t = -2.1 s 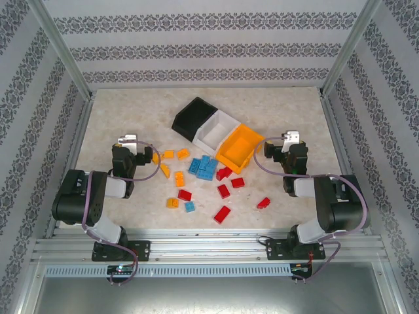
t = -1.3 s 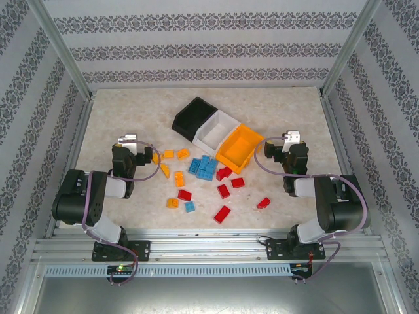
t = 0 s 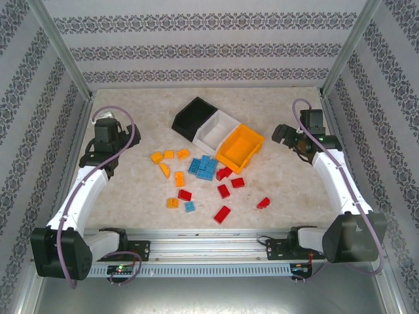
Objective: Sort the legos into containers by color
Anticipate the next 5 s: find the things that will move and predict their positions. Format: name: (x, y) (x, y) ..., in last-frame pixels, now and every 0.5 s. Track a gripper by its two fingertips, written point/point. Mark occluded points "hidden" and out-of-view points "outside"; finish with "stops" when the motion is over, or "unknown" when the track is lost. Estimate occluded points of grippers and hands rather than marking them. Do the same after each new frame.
black bin: (194, 119) (194, 119) (194, 119) (194, 119) (194, 119) (194, 119) (194, 119) (195, 120) (199, 122) (203, 124) (203, 124)
white bin: (216, 133) (216, 133) (216, 133) (216, 133) (216, 133) (216, 133) (216, 133) (217, 133) (223, 134) (228, 135) (228, 135)
orange bin: (240, 148) (240, 148) (240, 148) (240, 148) (240, 148) (240, 148) (240, 148) (241, 148) (248, 148) (255, 147) (255, 147)
red rounded lego: (263, 203) (263, 203) (263, 203) (263, 203) (261, 202) (257, 180) (250, 152) (246, 147) (253, 146) (263, 143) hidden
robot's left gripper: (108, 138)/(132, 130) (134, 157)/(156, 149) (144, 164)/(166, 157) (143, 164)/(165, 157) (143, 166)/(165, 159) (145, 167)/(167, 161) (147, 165)/(169, 158) (146, 166)/(167, 159) (145, 168)/(167, 162) (148, 169)/(169, 161) (153, 169)/(173, 160)
robot's right gripper: (279, 135)/(300, 146) (267, 182)/(286, 193) (262, 198)/(275, 212) (258, 197)/(267, 207) (260, 200)/(265, 205) (259, 178)/(263, 182) (250, 146)/(254, 149) (244, 145)/(249, 147) (251, 140)/(261, 144) (246, 137)/(261, 142) (232, 181)/(251, 179)

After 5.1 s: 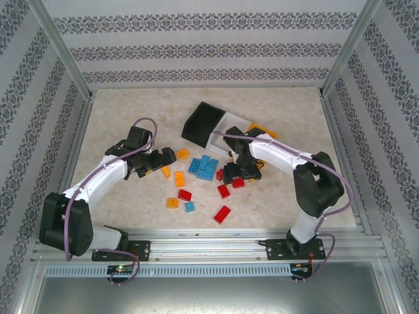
red lego brick: (238, 183) (238, 183) (239, 183) (242, 179) (247, 170) (251, 158) (254, 146) (254, 148) (254, 153) stops
robot's left gripper: (153, 169)/(173, 160) (152, 169)/(172, 160) (151, 170)/(171, 161) (152, 170)/(171, 161) (152, 170)/(172, 161) (156, 171)/(176, 160) (160, 177)/(180, 165) (162, 170)/(184, 161) (155, 167)/(178, 162) (149, 176)/(170, 165) (153, 180)/(169, 168)
robot's right gripper: (230, 184)/(249, 181) (230, 187)/(247, 184) (233, 187)/(243, 185) (235, 185)/(244, 183) (240, 168)/(250, 169) (255, 141)/(263, 146) (248, 143)/(256, 149) (246, 142)/(257, 149) (242, 135)/(255, 142) (228, 144)/(240, 148) (229, 153)/(239, 156)

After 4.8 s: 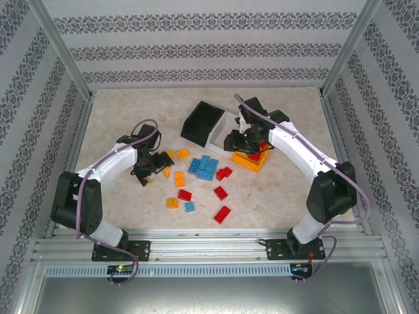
yellow curved lego: (165, 171) (165, 171) (166, 171) (167, 171) (176, 148) (192, 120) (198, 120) (211, 120) stops
robot's left gripper: (151, 180)/(169, 168) (157, 176)/(171, 166) (162, 170)/(171, 165) (165, 170)/(169, 167) (172, 143)/(175, 140) (191, 114)/(194, 111) (196, 117)/(200, 114) (196, 118)/(203, 113) (178, 125)/(187, 121) (150, 164)/(162, 159) (151, 161)/(163, 155)
robot's right gripper: (227, 149)/(238, 152) (230, 156)/(239, 159) (233, 161)/(241, 164) (237, 157)/(246, 161) (247, 157)/(254, 161) (249, 156)/(257, 160) (253, 161)/(261, 166) (253, 162)/(261, 167) (245, 159)/(253, 164) (233, 160)/(243, 164) (232, 160)/(242, 164)

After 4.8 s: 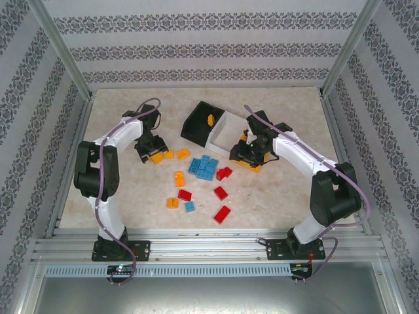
yellow square lego: (156, 158) (156, 158) (162, 145) (168, 131) (185, 125) (204, 120) (204, 123) (203, 125) stops
robot's left gripper: (150, 160)/(162, 154) (152, 161)/(163, 155) (151, 159)/(159, 155) (162, 138)/(168, 133) (196, 115)/(201, 109) (201, 122)/(207, 117) (200, 124)/(208, 116) (193, 127)/(202, 120) (173, 143)/(185, 138) (169, 155)/(183, 150) (174, 153)/(188, 149)
robot's right gripper: (232, 160)/(241, 164) (231, 160)/(241, 164) (229, 161)/(239, 165) (229, 162)/(239, 165) (239, 167)/(248, 171) (246, 170)/(255, 174) (246, 170)/(255, 175) (241, 170)/(252, 175) (231, 171)/(244, 176) (227, 172)/(241, 176) (227, 172)/(241, 176)

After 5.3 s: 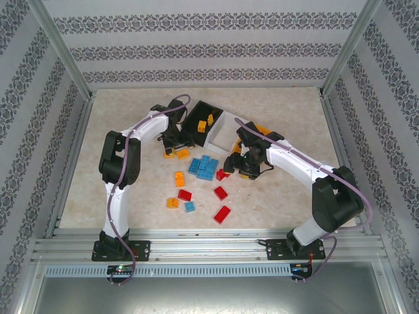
red sloped lego: (221, 175) (221, 175) (221, 175) (221, 175) (221, 175) (221, 175) (221, 175) (220, 175) (220, 175) (223, 171) (247, 148)
yellow printed lego: (183, 154) (183, 154) (183, 154) (183, 151) (191, 136) (202, 122) stops
robot's left gripper: (176, 153)/(190, 149) (177, 155)/(190, 151) (177, 155)/(189, 152) (178, 155)/(188, 152) (183, 135)/(193, 131) (194, 126)/(206, 120) (185, 130)/(198, 124) (166, 151)/(181, 146) (160, 154)/(174, 148) (162, 152)/(176, 146) (163, 156)/(177, 150)
robot's right gripper: (227, 172)/(241, 177) (227, 173)/(241, 177) (227, 173)/(241, 177) (227, 173)/(241, 177) (227, 173)/(241, 177) (228, 173)/(242, 177) (221, 176)/(235, 179) (216, 172)/(229, 175) (218, 172)/(224, 173) (222, 168)/(226, 169) (246, 145)/(250, 147)

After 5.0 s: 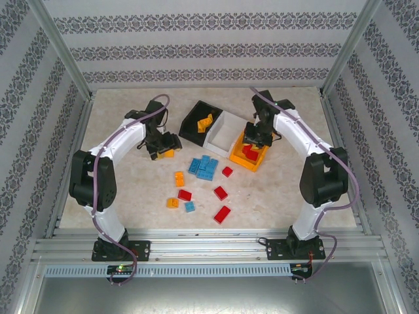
red lego brick: (221, 193) (221, 193) (221, 193) (221, 193) (223, 192) (227, 189) (245, 142) (249, 137) stops
robot's left gripper: (163, 156)/(177, 150) (169, 166)/(184, 161) (165, 174)/(186, 168) (158, 182)/(180, 174) (158, 185)/(180, 176) (160, 182)/(182, 174) (164, 174)/(186, 166) (164, 174)/(186, 168) (164, 170)/(186, 164) (159, 149)/(177, 147) (159, 152)/(175, 152)
robot's right gripper: (246, 145)/(250, 146) (243, 140)/(253, 144) (221, 158)/(234, 159) (213, 192)/(227, 187) (215, 195)/(227, 189) (221, 189)/(228, 186) (240, 140)/(247, 141) (246, 134)/(252, 135) (243, 131)/(254, 133) (243, 129)/(255, 132) (248, 124)/(261, 127)

